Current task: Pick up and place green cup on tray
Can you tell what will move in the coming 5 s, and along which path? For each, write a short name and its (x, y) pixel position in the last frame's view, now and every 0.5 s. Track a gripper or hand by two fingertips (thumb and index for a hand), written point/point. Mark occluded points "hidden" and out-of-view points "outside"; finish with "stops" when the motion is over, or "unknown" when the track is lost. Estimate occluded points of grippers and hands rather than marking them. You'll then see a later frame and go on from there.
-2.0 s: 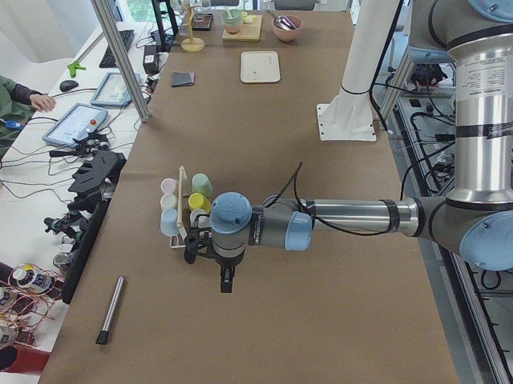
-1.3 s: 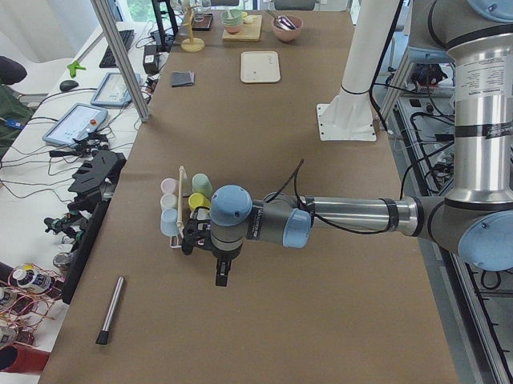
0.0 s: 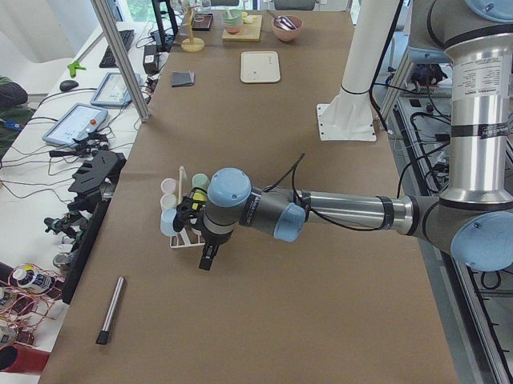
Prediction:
person's hand: outside outside outside outside (8, 116)/(14, 118) (26, 117)/(34, 118) stops
robot's left gripper: (206, 265)/(216, 237) (201, 232)/(215, 211) (198, 214)/(218, 202) (193, 190)/(216, 191) (188, 165)/(211, 178) (188, 157)/(207, 173) (197, 158)/(212, 174) (206, 164)/(219, 179) (204, 170)/(217, 186) (203, 174)/(214, 190) (202, 176)/(213, 191)
robot's right gripper: outside outside outside (247, 13)/(249, 7) (250, 30)/(250, 22) (250, 39)/(250, 33) (249, 50)/(249, 45) (250, 53)/(251, 48) (252, 54)/(252, 50) stops

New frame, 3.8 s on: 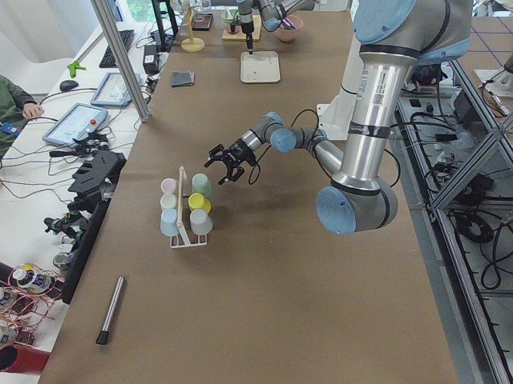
cream rectangular tray: (260, 67) (259, 67) (259, 67) (259, 67) (258, 68) (247, 76) (234, 84) (232, 93) (236, 103) (240, 114) (247, 118)
robot's left gripper: (205, 168)/(218, 184) (203, 172)/(215, 188) (202, 174)/(213, 190) (202, 178)/(212, 194) (201, 181)/(211, 197) (200, 180)/(210, 196) (198, 180)/(207, 196) (196, 179)/(205, 195) (194, 180)/(203, 196) stops
robot's right gripper: (251, 54)/(251, 49) (252, 54)/(253, 51) (253, 54)/(253, 52) (253, 54)/(253, 53) (251, 51)/(251, 51) (240, 52)/(240, 52) (229, 63)/(229, 62) (223, 79)/(223, 78) (222, 91)/(222, 91) (230, 97)/(230, 97) (244, 97)/(244, 96)

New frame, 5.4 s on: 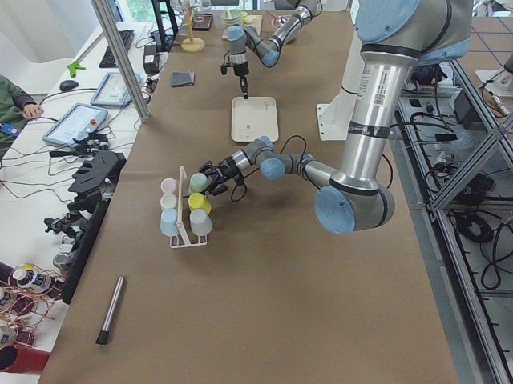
green cup: (200, 184) (198, 182) (197, 179) (196, 177) (196, 174) (194, 161) (191, 151) (191, 146) (192, 143) (195, 137) (204, 125)
robot's left gripper: (193, 183)/(199, 195) (192, 181)/(198, 193) (191, 176)/(197, 188) (192, 177)/(197, 189) (190, 172)/(196, 185) (188, 161)/(193, 174) (186, 147)/(191, 161) (180, 142)/(186, 158) (180, 142)/(190, 157) (184, 132)/(194, 146) (187, 119)/(197, 129)
robot's right gripper: (246, 99)/(246, 98) (246, 99)/(246, 98) (239, 91)/(240, 86) (229, 64)/(230, 58) (231, 34)/(229, 27) (238, 15)/(237, 7) (247, 6)/outside stops

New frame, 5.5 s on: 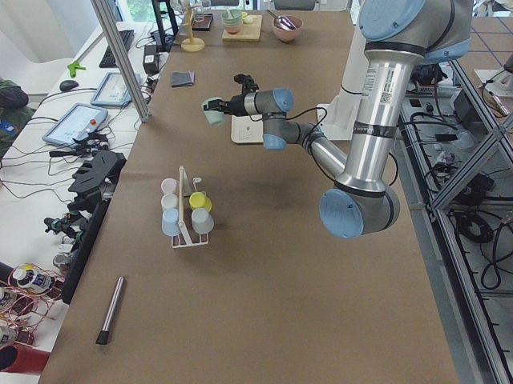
green cup: (214, 111) (232, 113) (242, 119) (248, 122) (249, 121) (249, 120) (243, 116) (238, 112) (234, 109) (240, 108) (249, 109)
robot's left gripper: (204, 109)/(215, 112) (224, 112)/(233, 111) (233, 120)/(240, 115) (241, 124)/(246, 118) (245, 129)/(248, 120) (243, 125)/(248, 116) (235, 115)/(242, 109) (226, 115)/(234, 109) (227, 112)/(235, 106) (233, 110)/(242, 105) (242, 108)/(253, 105)

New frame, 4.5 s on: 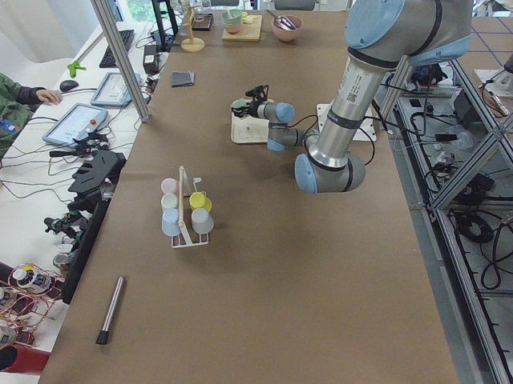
green cup: (240, 108) (249, 109) (251, 111) (251, 113) (251, 119) (252, 125) stops
robot's left gripper: (233, 110)/(243, 105) (242, 108)/(253, 105) (245, 109)/(256, 107) (244, 111)/(255, 109) (243, 113)/(254, 111) (242, 122)/(258, 119) (244, 120)/(260, 117) (243, 107)/(259, 103) (228, 106)/(245, 103) (210, 115)/(227, 111) (205, 127)/(221, 119)

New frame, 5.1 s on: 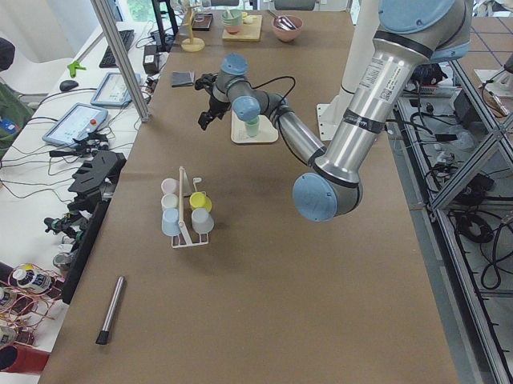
robot's left gripper: (204, 130)/(219, 120) (190, 167)/(202, 150) (192, 218)/(200, 196) (210, 267)/(215, 239) (215, 289)/(220, 260) (217, 291)/(221, 261) (215, 289)/(220, 259) (220, 294)/(224, 264) (226, 300)/(231, 270) stops

